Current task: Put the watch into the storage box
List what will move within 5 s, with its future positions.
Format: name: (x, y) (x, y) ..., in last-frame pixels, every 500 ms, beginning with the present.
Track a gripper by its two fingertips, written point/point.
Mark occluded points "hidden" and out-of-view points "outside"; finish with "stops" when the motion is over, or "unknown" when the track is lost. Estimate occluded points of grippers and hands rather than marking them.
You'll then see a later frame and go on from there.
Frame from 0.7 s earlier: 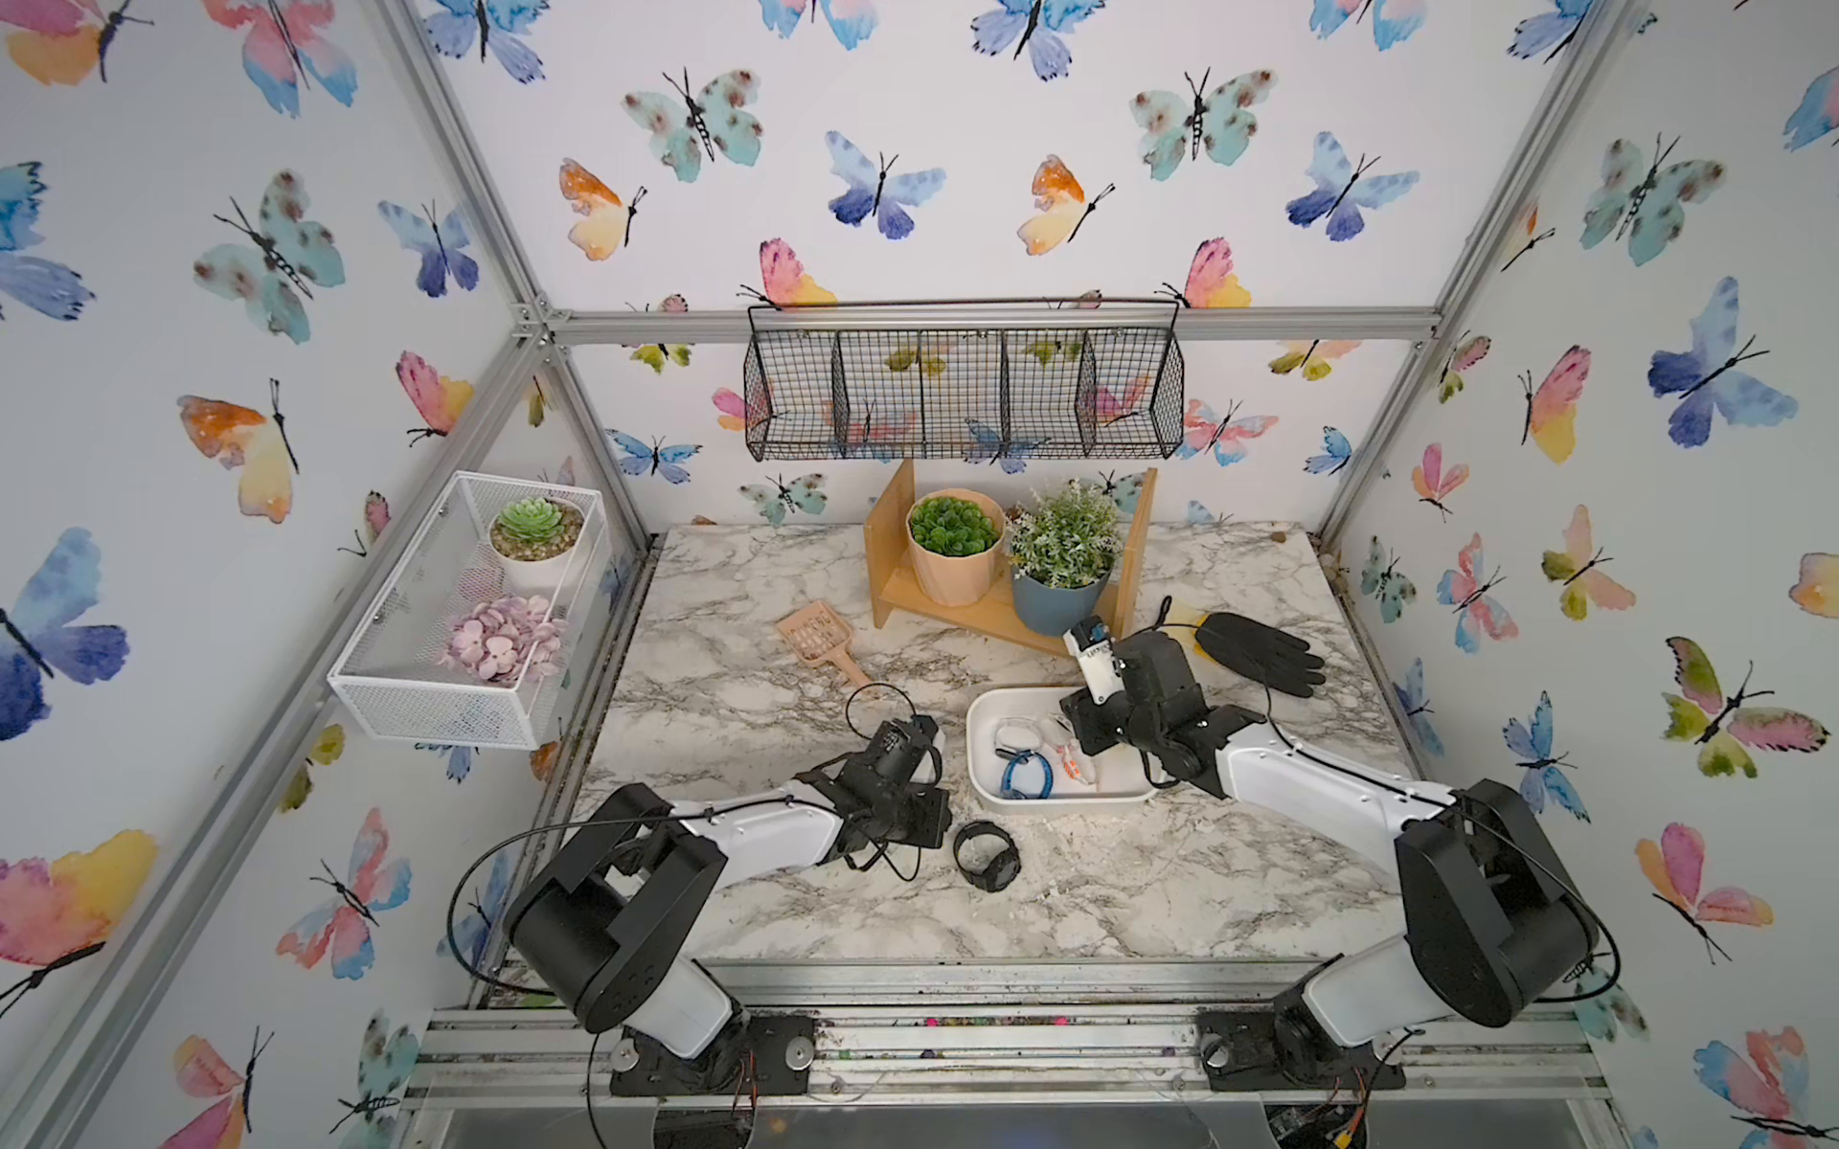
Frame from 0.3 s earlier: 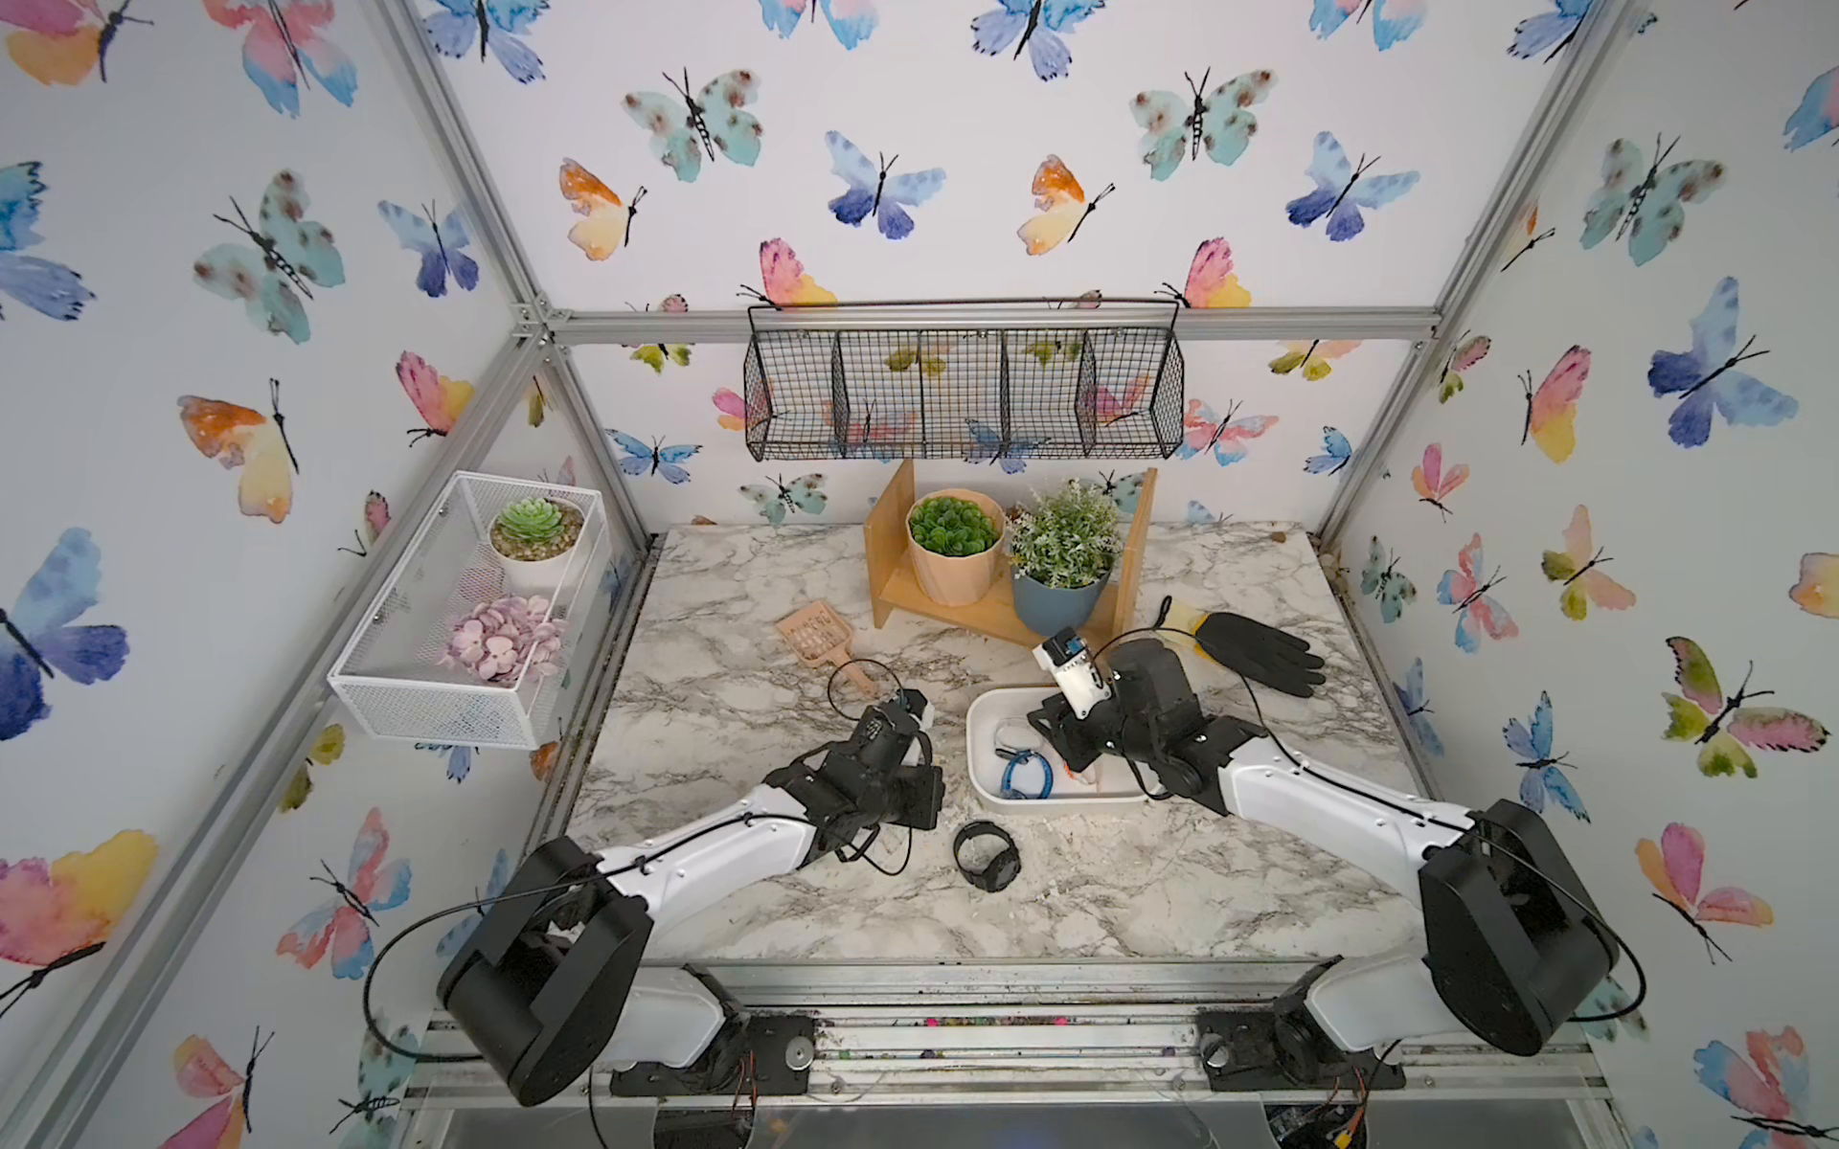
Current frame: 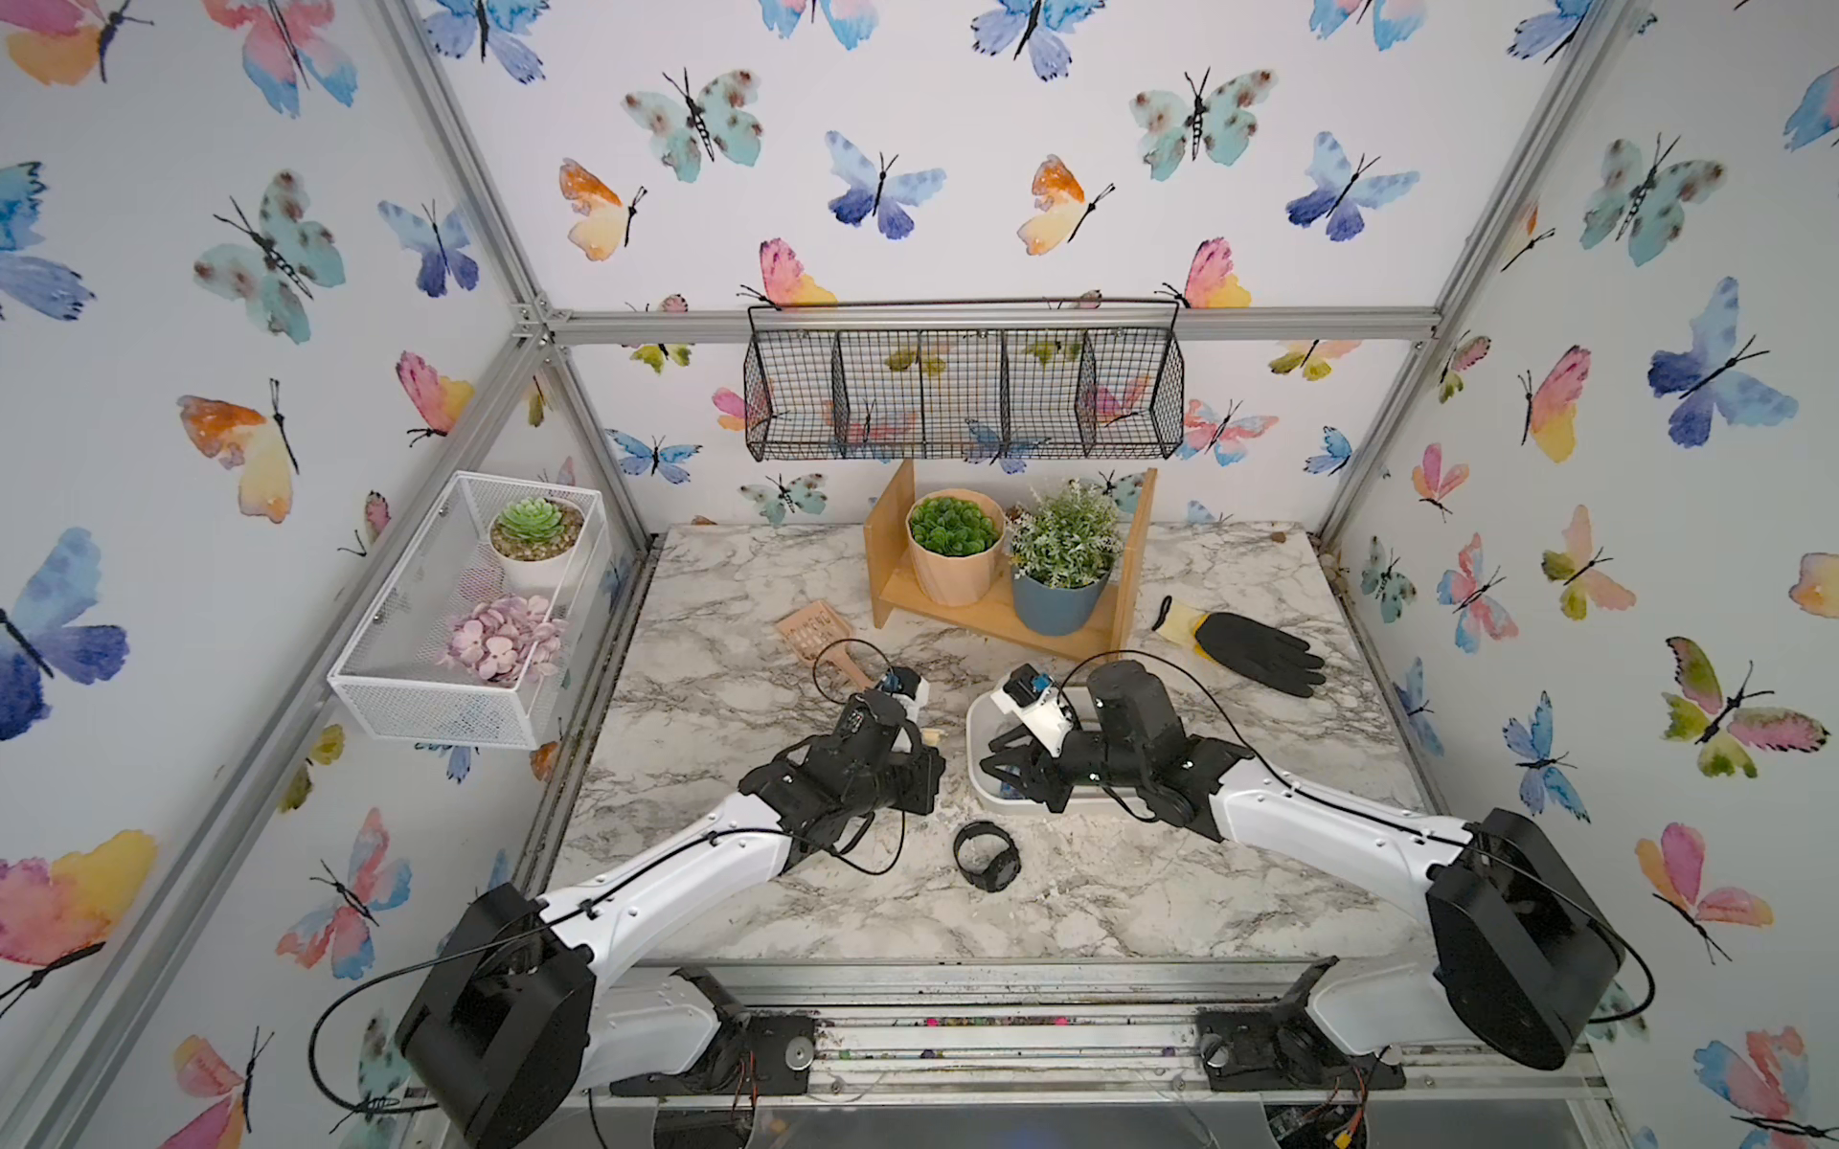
beige watch: (931, 744) (972, 735) (1036, 734) (1094, 751) hidden (1098, 776) hidden hidden hidden hidden hidden
left gripper: (940, 770)/(940, 755) (979, 760)/(979, 746) (1040, 757)/(1040, 743) (1101, 774)/(1099, 760) (1124, 785)/(1118, 759) (1086, 772)/(1086, 747) (1004, 777)/(1006, 754) (955, 832)/(960, 809) (956, 852)/(962, 827) stops
right gripper: (1011, 793)/(983, 761) (1051, 774)/(1018, 735) (1100, 758)/(1071, 711) (1133, 765)/(1109, 718) (1138, 767)/(1115, 721) (1117, 777)/(1090, 732) (1057, 799)/(1028, 762) (1024, 804)/(998, 777) stops

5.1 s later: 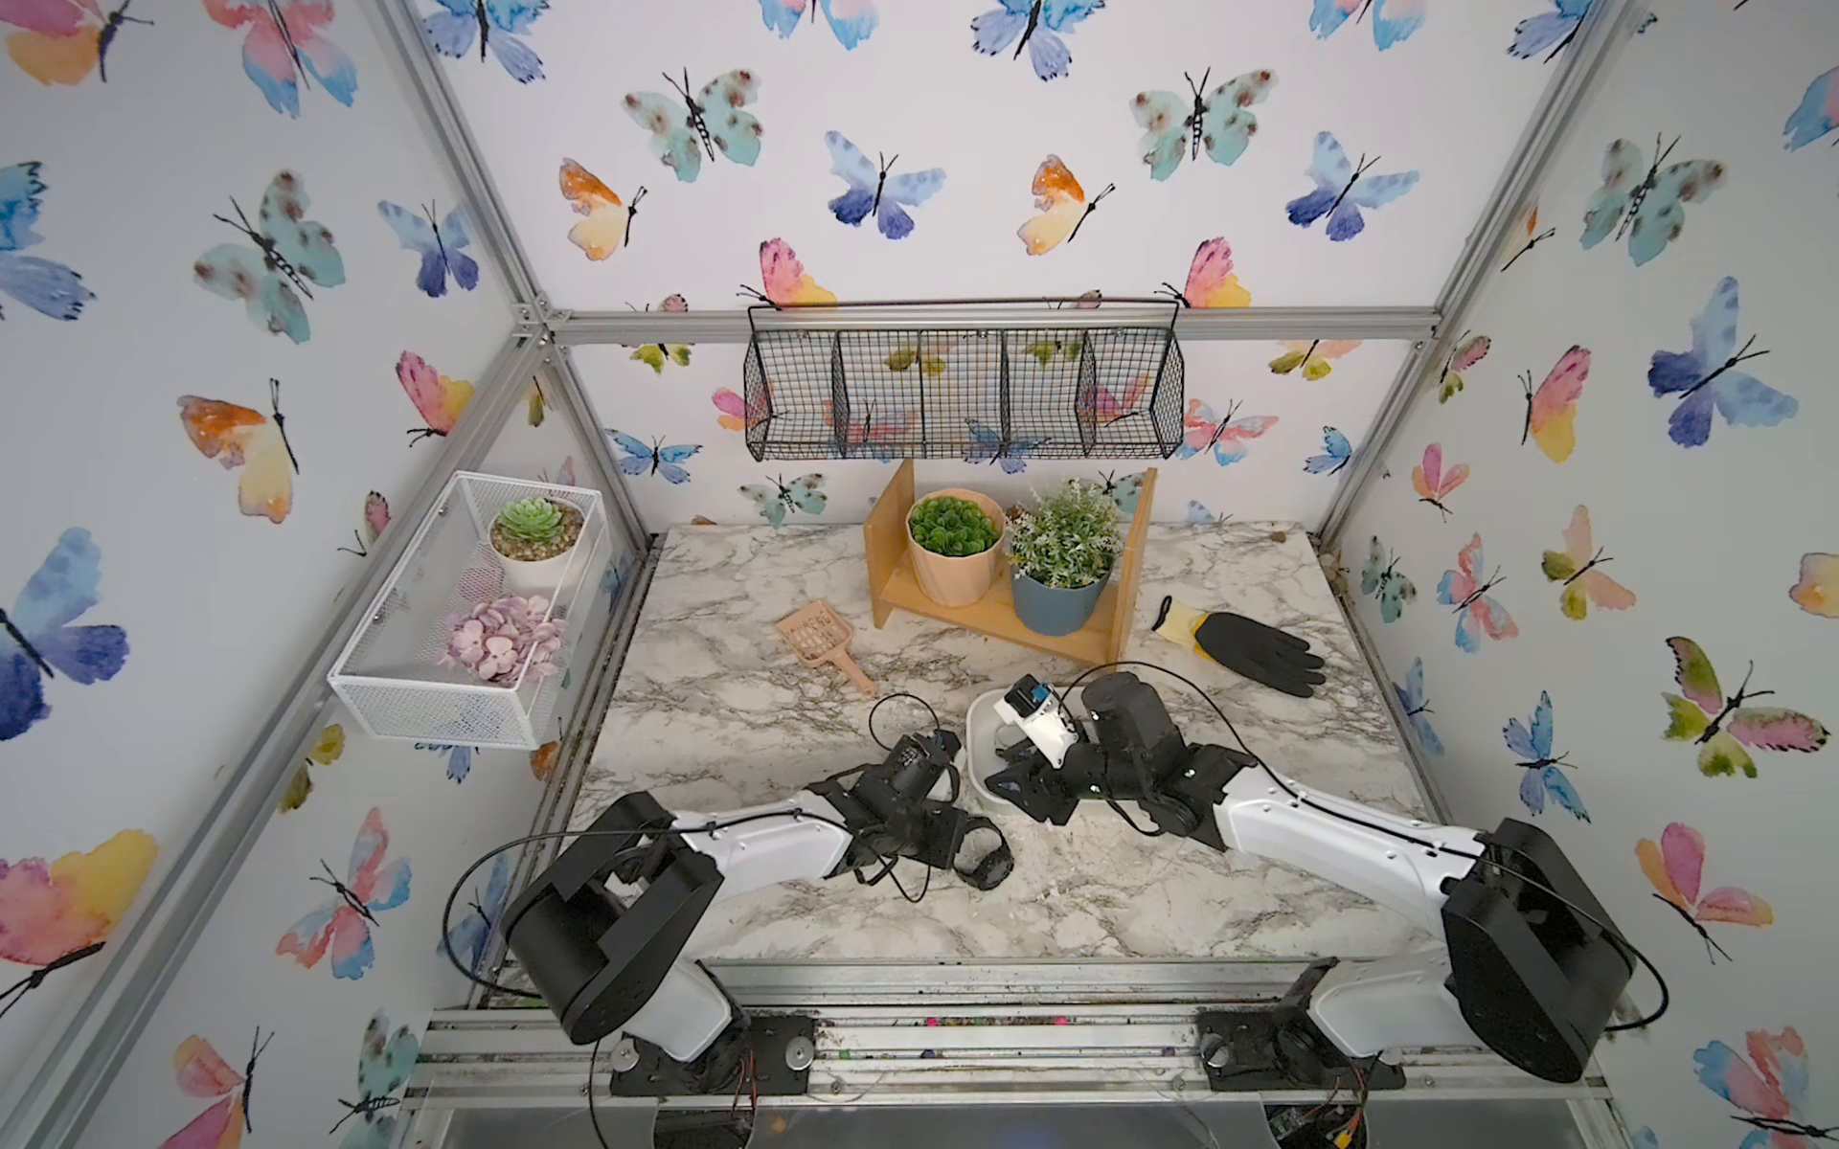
black watch: (980, 853) (992, 816) (1006, 770) (1018, 761) stops
left gripper: (963, 845)/(965, 833) (970, 807)/(973, 794) (986, 763)/(988, 751) (1001, 758)/(1001, 743) (1004, 758)/(1006, 738) (986, 750)/(991, 722) (900, 725)/(905, 683) (825, 707)/(819, 659) (768, 750)/(749, 706) stops
right gripper: (1014, 804)/(988, 778) (1014, 796)/(988, 763) (1041, 781)/(1010, 742) (1057, 759)/(1028, 722) (1055, 762)/(1027, 725) (1062, 759)/(1035, 720) (1102, 734)/(1080, 687) (1153, 707)/(1153, 651) (1198, 723)/(1214, 673) (1197, 733)/(1215, 683) (1195, 740)/(1212, 687)

